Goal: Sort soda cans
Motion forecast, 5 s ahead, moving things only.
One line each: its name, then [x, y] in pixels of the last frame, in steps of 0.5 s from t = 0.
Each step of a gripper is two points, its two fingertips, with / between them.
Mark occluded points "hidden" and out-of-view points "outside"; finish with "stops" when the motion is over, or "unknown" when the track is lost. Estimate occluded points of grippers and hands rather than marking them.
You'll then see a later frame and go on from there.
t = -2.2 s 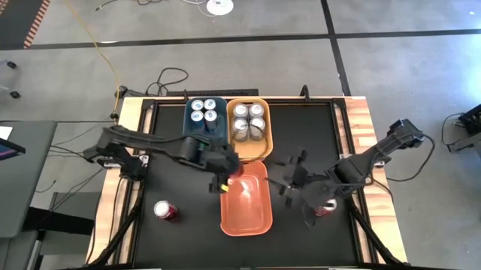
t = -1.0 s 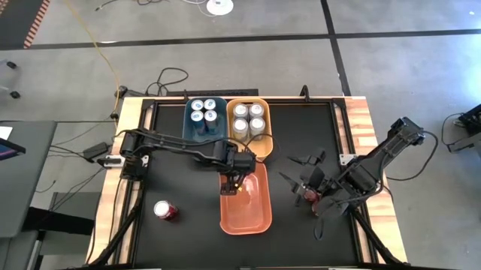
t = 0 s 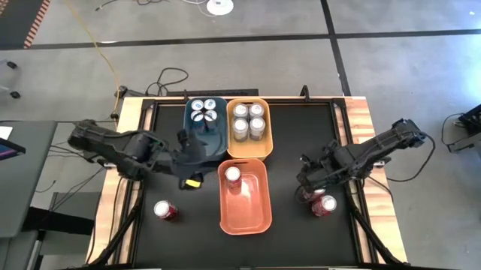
red soda can: [313, 193] [313, 193] [313, 193] [313, 193] [299, 181] [285, 169] [274, 160] hidden hidden hidden hidden
right gripper: [304, 198]/[300, 177] [306, 199]/[301, 180] [308, 200]/[303, 183] [310, 201]/[304, 186] [297, 189]/[293, 174] [285, 177]/[281, 162] [273, 169]/[270, 154] [265, 177]/[262, 161] [256, 184]/[255, 168] stops

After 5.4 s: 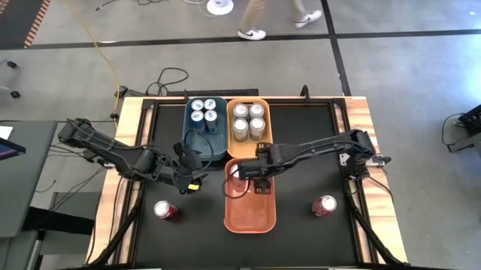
red soda can: [324, 206] [324, 206] hidden hidden [324, 206] [320, 206] [314, 205] [309, 204] [291, 198] [270, 191] [260, 195]
right gripper: [256, 185]/[256, 165] [277, 188]/[275, 167] [299, 203]/[295, 181] [310, 213]/[309, 190] [314, 214]/[316, 194] [312, 214]/[313, 195] [308, 213]/[308, 195] [305, 213]/[303, 195] [289, 207]/[286, 190] [270, 200]/[266, 184] [261, 203]/[257, 188]

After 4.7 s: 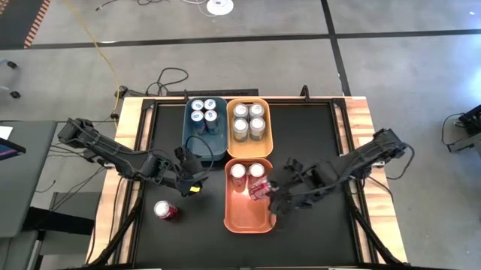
left gripper: [211, 162]/[209, 178] [211, 163]/[209, 178] [210, 166]/[208, 181] [210, 167]/[208, 183] [208, 171]/[207, 188] [205, 175]/[204, 193] [205, 174]/[204, 192] [205, 174]/[204, 192] [203, 176]/[202, 194] [200, 179]/[198, 197] [191, 187]/[185, 204]

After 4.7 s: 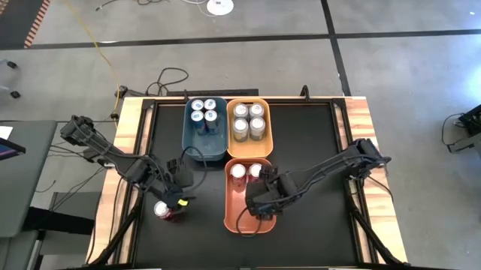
red soda can: [166, 211] [166, 211] [166, 211] [167, 210] [169, 204] [194, 191] [225, 186] [236, 192] [238, 192] stops
left gripper: [198, 181]/[196, 198] [184, 194]/[174, 210] [179, 202]/[166, 216] [177, 206]/[164, 219] [178, 201]/[167, 214] [200, 185]/[193, 200] [228, 178]/[224, 194] [241, 185]/[235, 200] [243, 186]/[237, 201] stops
right gripper: [259, 205]/[255, 185] [262, 205]/[258, 184] [264, 205]/[260, 184] [265, 205]/[262, 184] [268, 204]/[268, 182] [279, 203]/[284, 179] [293, 217]/[298, 193] [304, 233]/[308, 207] [303, 232]/[307, 206] [302, 230]/[306, 205] [298, 226]/[303, 200]

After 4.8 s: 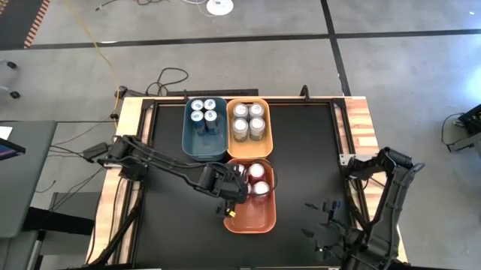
red soda can: [238, 175] [238, 175] [238, 175] [238, 175] [238, 175] [238, 175] [238, 175] [238, 175] [247, 176] [258, 174] [258, 174]
red soda can: [256, 175] [256, 175] [256, 175] [256, 175] [256, 175] [256, 175] [256, 175] [256, 175] [264, 173] [275, 173] [275, 173]
red soda can: [260, 193] [260, 193] [260, 193] [260, 193] [260, 193] [260, 193] [260, 193] [260, 193] [271, 190] [281, 190] [281, 190]
red soda can: [241, 191] [243, 192] [243, 192] [243, 192] [243, 192] [243, 192] [243, 192] [243, 192] [254, 192] [264, 190] [264, 190]
salmon-red plastic bin: [250, 196] [250, 196] [250, 196] [250, 196] [250, 196] [250, 196] [250, 196] [251, 196] [262, 195] [272, 194] [272, 194]
left gripper: [247, 186]/[240, 201] [243, 184]/[235, 204] [235, 186]/[227, 206] [225, 189]/[220, 208] [224, 187]/[220, 208] [221, 182]/[220, 202] stops
right gripper: [301, 229]/[305, 204] [293, 220]/[299, 195] [284, 209]/[289, 186] [275, 198]/[279, 177] [269, 186]/[271, 164] [267, 184]/[268, 165] [266, 181]/[266, 167] [267, 178]/[266, 171] [275, 177]/[273, 171] [286, 179]/[285, 172] [286, 177]/[283, 166]

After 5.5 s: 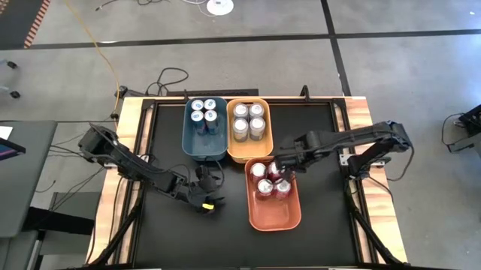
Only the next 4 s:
red soda can: [258, 174] [258, 174] [261, 174] [273, 173] [277, 171] [277, 171] [279, 171] [281, 164] [283, 157]
red soda can: [275, 173] [275, 173] [278, 172] [290, 170] [295, 170] [295, 170] [297, 171] [299, 165] [302, 159]
red soda can: [281, 190] [281, 190] [284, 189] [296, 187] [301, 187] [301, 187] [302, 188] [303, 182] [305, 175]
red soda can: [264, 190] [264, 190] [267, 190] [280, 188] [283, 187] [283, 187] [284, 187] [286, 180] [287, 174]
salmon-red plastic bin: [272, 194] [272, 194] [276, 193] [289, 191] [292, 191] [292, 191] [293, 191] [294, 184] [296, 178]
left gripper: [224, 178]/[225, 198] [240, 182]/[242, 200] [251, 186]/[252, 200] [264, 182]/[265, 196] [267, 178]/[268, 195] [261, 177]/[261, 191] [257, 180]/[256, 194] [248, 178]/[247, 193] [239, 177]/[238, 192]
right gripper: [281, 168]/[280, 151] [297, 171]/[298, 152] [301, 178]/[304, 160] [301, 178]/[302, 160] [290, 167]/[290, 151] [283, 162]/[283, 152] [285, 161]/[285, 154] [287, 154]/[287, 148] [289, 148]/[289, 142]

